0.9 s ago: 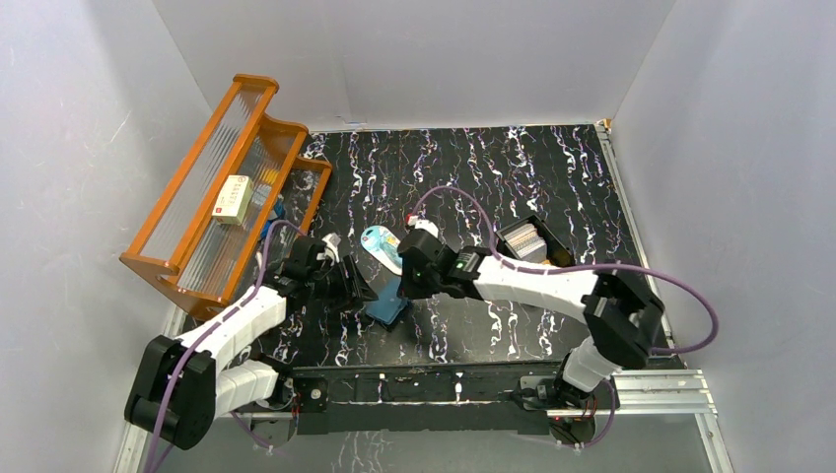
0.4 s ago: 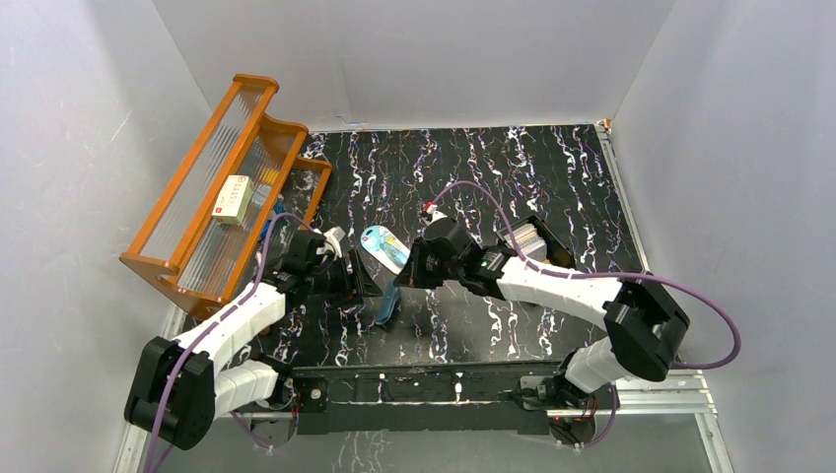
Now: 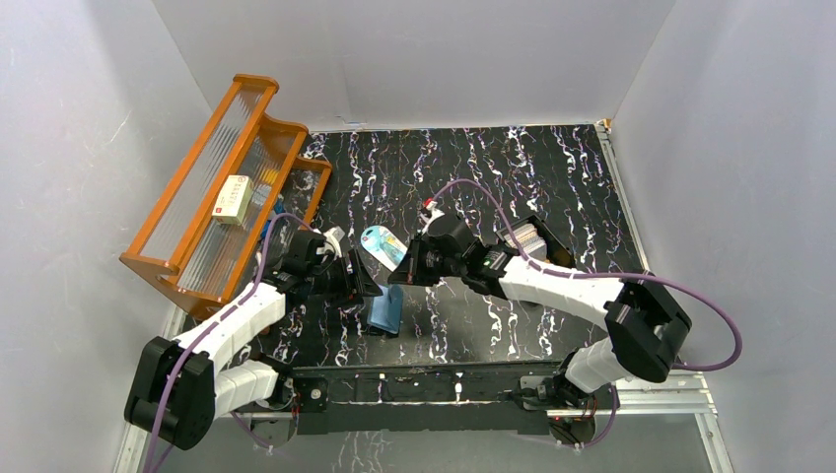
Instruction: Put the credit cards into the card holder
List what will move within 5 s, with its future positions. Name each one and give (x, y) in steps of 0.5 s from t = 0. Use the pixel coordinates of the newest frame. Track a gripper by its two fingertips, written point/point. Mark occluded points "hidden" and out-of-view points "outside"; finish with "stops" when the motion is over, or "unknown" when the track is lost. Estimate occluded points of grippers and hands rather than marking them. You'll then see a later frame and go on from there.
blue card holder: (384, 311) (390, 313) (393, 313) (397, 311) (401, 311) (404, 312) (411, 316) stops
robot's left gripper: (363, 300)/(381, 292) (361, 302)/(379, 294) (367, 302)/(384, 294) (377, 304)/(385, 300) (385, 298)/(386, 297) (392, 296)/(393, 296) (387, 306)/(389, 305) stops
robot's right gripper: (391, 278)/(391, 278) (427, 287)/(427, 287) (433, 288)/(433, 288) (440, 293)/(440, 293) (431, 280)/(441, 282) (383, 298)/(393, 298) (424, 310)/(432, 310) (426, 311)/(433, 311) (418, 308)/(430, 308) (440, 248)/(456, 255) (524, 221)/(541, 238)

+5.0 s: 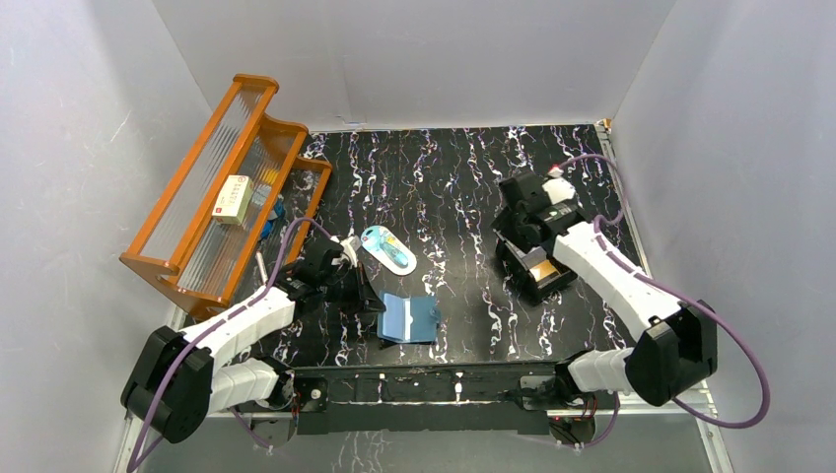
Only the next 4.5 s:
robot's right gripper: (500, 227)/(515, 239) (539, 236)/(552, 251) (531, 244)/(541, 258) (529, 243)/(534, 249) (534, 243)/(536, 246) (530, 243)/(538, 256) (528, 240)/(539, 258) (529, 240)/(535, 251) (533, 242)/(536, 247) (537, 246)/(539, 249)

